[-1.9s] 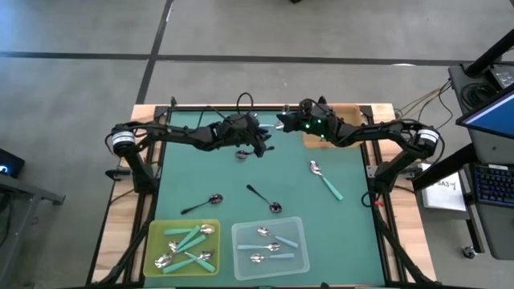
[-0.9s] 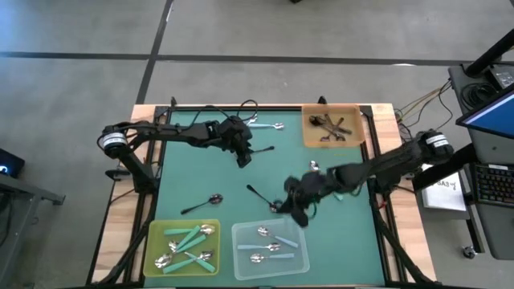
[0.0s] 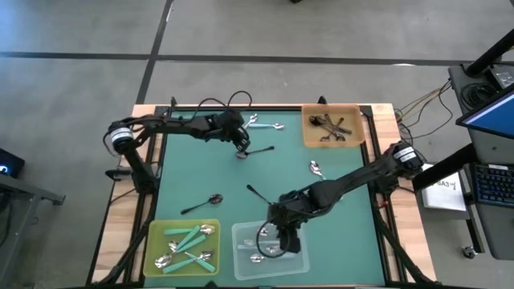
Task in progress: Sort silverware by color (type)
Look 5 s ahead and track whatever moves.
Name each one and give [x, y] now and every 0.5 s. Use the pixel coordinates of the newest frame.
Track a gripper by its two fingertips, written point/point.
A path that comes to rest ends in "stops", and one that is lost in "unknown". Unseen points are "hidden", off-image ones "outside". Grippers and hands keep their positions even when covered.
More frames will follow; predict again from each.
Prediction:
blue-handled spoon: [263, 242] [257, 237] [257, 237] [257, 237] [257, 237] [257, 237] [257, 237] [257, 237] [257, 236] [259, 235] [260, 232]
robot's left gripper: [239, 133]/[243, 137] [239, 130]/[243, 133] [235, 135]/[236, 136] [236, 129]/[236, 129] [231, 129]/[231, 129] [241, 134]/[243, 138] [248, 138]/[247, 143] [252, 137]/[251, 142] [250, 136]/[248, 141] [253, 135]/[251, 140] [253, 133]/[250, 137]
robot's right gripper: [278, 237]/[278, 231] [285, 230]/[284, 220] [291, 227]/[291, 218] [279, 195]/[283, 186] [275, 168]/[280, 161] [280, 167]/[284, 160] [296, 161]/[299, 153] stops

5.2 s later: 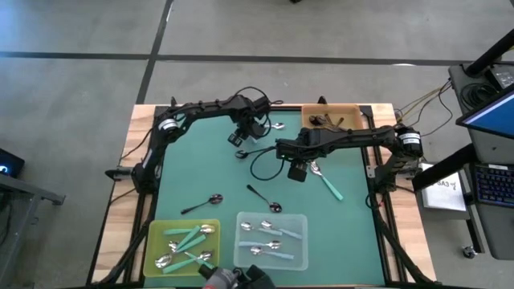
blue-handled spoon: [247, 132] [247, 132] [247, 133] [247, 135] [247, 137] [246, 137] [237, 144] [238, 136] hidden hidden hidden
robot's left gripper: [249, 133]/[246, 136] [250, 129]/[247, 131] [240, 144]/[238, 146] [240, 144]/[239, 147] [242, 141]/[239, 146] [242, 142]/[240, 147] [242, 144]/[242, 145] [243, 131]/[243, 132] [236, 147]/[237, 148] [248, 154]/[248, 155] [251, 153]/[252, 153]
robot's right gripper: [297, 162]/[299, 153] [297, 162]/[299, 153] [297, 162]/[300, 153] [297, 162]/[299, 154] [297, 162]/[299, 153] [297, 162]/[299, 153] [297, 162]/[300, 154] [274, 166]/[277, 158] [248, 156]/[252, 150] [246, 149]/[251, 144] [249, 145]/[254, 141]

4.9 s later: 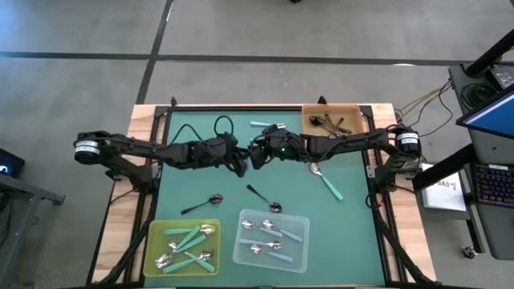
blue-handled spoon: hidden hidden hidden [276, 210] [268, 235] [269, 241] stops
robot's left gripper: [250, 152]/[251, 153] [252, 153]/[253, 153] [252, 155]/[255, 161] [231, 156]/[234, 162] [233, 152]/[236, 158] [242, 153]/[245, 158] [249, 149]/[252, 154] [245, 151]/[248, 155] [248, 154]/[248, 155] [246, 157]/[246, 157] [242, 154]/[242, 154]
robot's right gripper: [249, 146]/[255, 141] [251, 142]/[252, 141] [255, 141]/[255, 140] [263, 202]/[263, 201] [268, 228]/[268, 224] [276, 221]/[277, 212] [285, 215]/[286, 207] [285, 215]/[286, 207] [283, 208]/[284, 200] [260, 172]/[264, 166] [249, 155]/[252, 152]

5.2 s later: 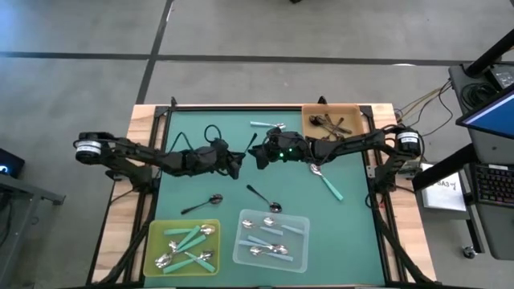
black spoon: [247, 149] [251, 149] [252, 148] [269, 133] [309, 125] [326, 127] [328, 128] [328, 129] [328, 129] [328, 129] hidden
black spoon: [204, 204] [204, 204] [204, 204] [204, 204] [204, 204] [204, 204] [204, 204] [204, 204] [204, 204] [210, 198] [224, 182]
robot's left gripper: [245, 154]/[245, 154] [251, 155]/[251, 155] [251, 154]/[251, 154] [254, 158]/[255, 160] [254, 159]/[256, 162] [252, 153]/[254, 156] [225, 176]/[227, 180] [192, 205]/[192, 209] [194, 206]/[195, 210] [195, 202]/[196, 206] [201, 199]/[201, 199]
robot's right gripper: [248, 151]/[252, 148] [249, 146]/[253, 143] [252, 141]/[253, 141] [260, 133]/[260, 133] [302, 112]/[302, 112] [323, 113]/[323, 113] [320, 116]/[322, 114] [319, 117]/[323, 111] [309, 116]/[316, 109] [302, 116]/[309, 108] [300, 119]/[306, 112]

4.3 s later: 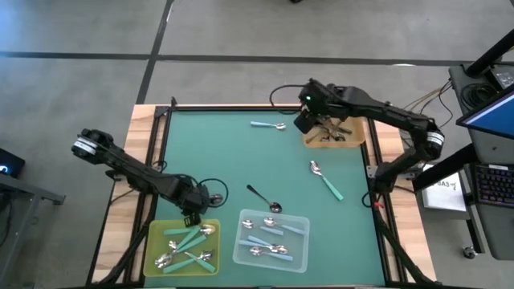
black spoon: [204, 204] [218, 188] [232, 172] [245, 157] [254, 140] [257, 137] [267, 129] [306, 124] [326, 124] stops
robot's left gripper: [194, 204]/[195, 207] [198, 201]/[199, 202] [216, 185]/[216, 185] [243, 156]/[243, 156] [254, 141]/[254, 141] [258, 140]/[258, 140] [259, 140]/[260, 141] [260, 145]/[261, 147] [260, 146]/[261, 148] [255, 158]/[256, 160] [245, 182]/[244, 185]
robot's right gripper: [304, 113]/[311, 106] [301, 117]/[307, 110] [293, 129]/[300, 122] [258, 143]/[262, 138] [252, 138]/[257, 134] [254, 134]/[256, 133] [259, 132]/[259, 132] [306, 107]/[306, 107] [331, 124]/[331, 124] [325, 131]/[328, 129] [304, 144]/[308, 139]

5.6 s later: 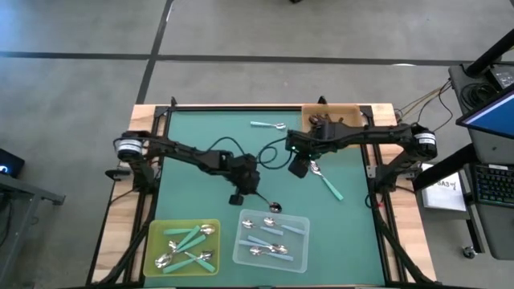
black spoon: [266, 200] [266, 199] [266, 195] [258, 184] [242, 169] [240, 168] [239, 168] [239, 168] [238, 161] [245, 145] [258, 144]
robot's left gripper: [255, 190]/[254, 193] [257, 194]/[256, 196] [252, 192]/[252, 192] [244, 183]/[244, 183] [232, 170]/[232, 170] [230, 166]/[230, 166] [234, 165]/[235, 171] [235, 168]/[236, 171] [236, 162]/[236, 162] [245, 142]/[245, 142] [258, 144]/[258, 144]
robot's right gripper: [299, 159]/[303, 153] [300, 159]/[303, 154] [301, 160]/[305, 154] [303, 161]/[306, 155] [289, 152]/[293, 146] [283, 153]/[286, 148] [288, 155]/[291, 150] [290, 156]/[293, 151] [295, 159]/[298, 153] [268, 154]/[271, 151] [267, 146]/[271, 143]

